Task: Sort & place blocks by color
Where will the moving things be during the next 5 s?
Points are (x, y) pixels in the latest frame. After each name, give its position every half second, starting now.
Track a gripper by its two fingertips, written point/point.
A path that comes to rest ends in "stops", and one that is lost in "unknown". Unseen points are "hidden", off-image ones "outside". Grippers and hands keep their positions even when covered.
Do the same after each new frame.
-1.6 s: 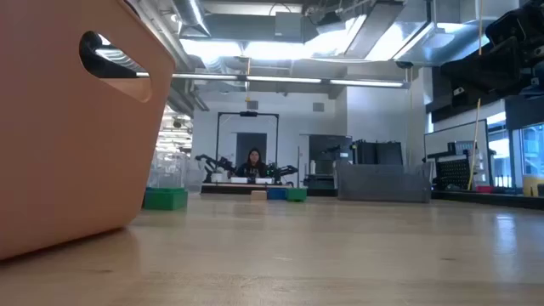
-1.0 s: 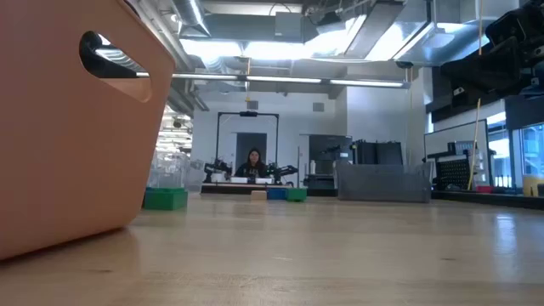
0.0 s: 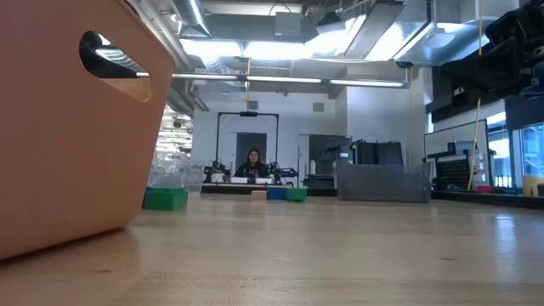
robot's left gripper: (141, 84)/(140, 81) (141, 84)/(140, 81) (141, 84)/(140, 81) (141, 84)/(140, 81) (141, 84)/(140, 81) (141, 84)/(140, 81) (141, 84)/(140, 81) (141, 77)/(139, 74) (155, 46)/(153, 39) (155, 78)/(160, 50) (104, 142)/(135, 132)

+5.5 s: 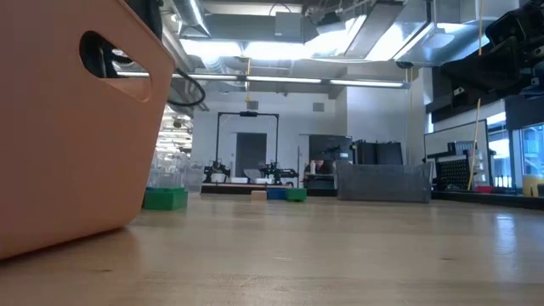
wooden block: hidden hidden hidden hidden hidden hidden hidden (161, 151) (160, 169) (161, 182) (161, 182)
robot's left gripper: (84, 177)/(121, 179) (77, 192)/(113, 194) (89, 190)/(104, 191) (172, 72)/(180, 66) outside outside (206, 29)/(211, 23) (160, 139)/(168, 138) (157, 163)/(169, 164) (177, 142)/(190, 139) (217, 53)/(224, 38)

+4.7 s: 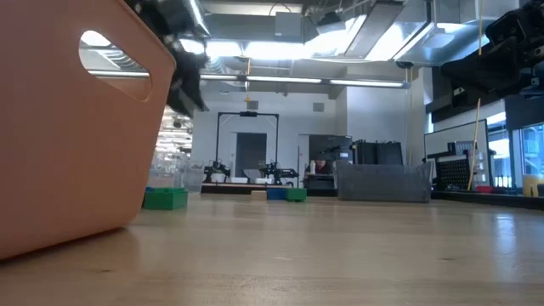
long green brick: (163, 199) (163, 199) (163, 199) (163, 199) (163, 199) (163, 199) (163, 199) (163, 199) (163, 199) (159, 199) (148, 200)
wooden block: (258, 196) (258, 196) (258, 196) (258, 196) (258, 196) (258, 196) (258, 196) (258, 196) (258, 196) (247, 196) (218, 197)
robot's left gripper: (196, 109)/(207, 102) (224, 21)/outside (217, 3)/outside outside outside outside (227, 44)/(232, 26) (262, 143)/(275, 138) (261, 179)/(261, 179) (264, 189)/(264, 189) (235, 194)/(235, 194)
robot's right gripper: (440, 70)/(438, 72) (440, 70)/(438, 72) (440, 66)/(438, 68) outside outside outside outside stops

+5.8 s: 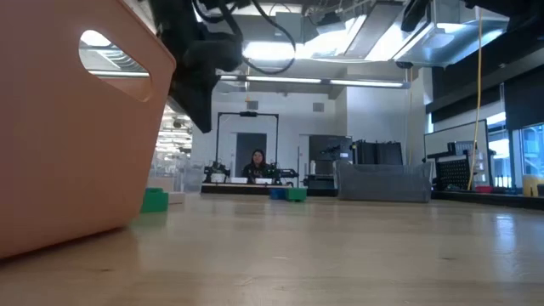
wooden block: (172, 198) (172, 198) (172, 198) (171, 198) (173, 183) (196, 94) (229, 5) (227, 1) (226, 2) (192, 75) (168, 136)
robot's left gripper: (210, 131)/(210, 131) (175, 153)/(191, 153) (166, 182)/(191, 179) (163, 201)/(188, 202) (156, 202)/(166, 204) (215, 83)/(222, 76) outside outside outside (200, 86)/(206, 83) (166, 159)/(173, 159)

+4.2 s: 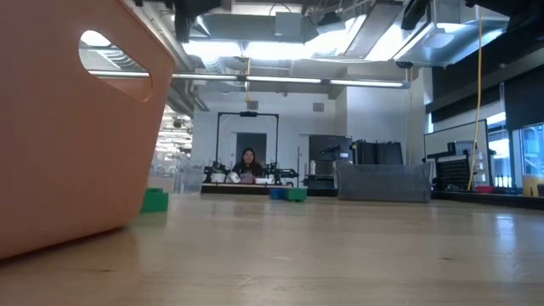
wooden block: (226, 3) (170, 122) (167, 145) (164, 167) (162, 185) stops
robot's left gripper: (239, 7)/outside (170, 127)/(177, 126) (163, 162)/(170, 162) (160, 154)/(183, 152) (225, 53)/(238, 26) outside outside outside (229, 5)/outside (216, 20)/(211, 1) (111, 93)/(111, 93)

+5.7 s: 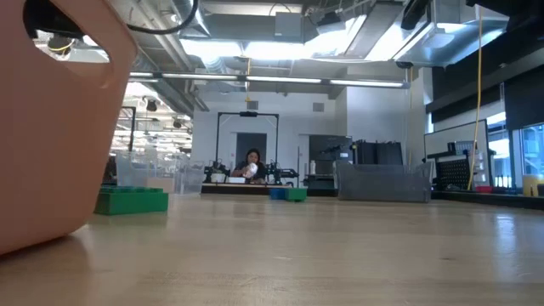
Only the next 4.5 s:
blue brick: (104, 196) (104, 196) (104, 196) (104, 196) (144, 150) (219, 50) (246, 5) (258, 6) (269, 7) (276, 8)
robot's left gripper: (11, 90)/(11, 90) (105, 118)/(103, 115) (120, 171)/(104, 167) (127, 198)/(106, 203) (135, 185)/(130, 187) (232, 26)/(235, 16) (275, 8)/outside (285, 13)/outside stops
robot's right gripper: outside outside outside outside outside outside outside outside/(311, 7) outside/(279, 9) outside

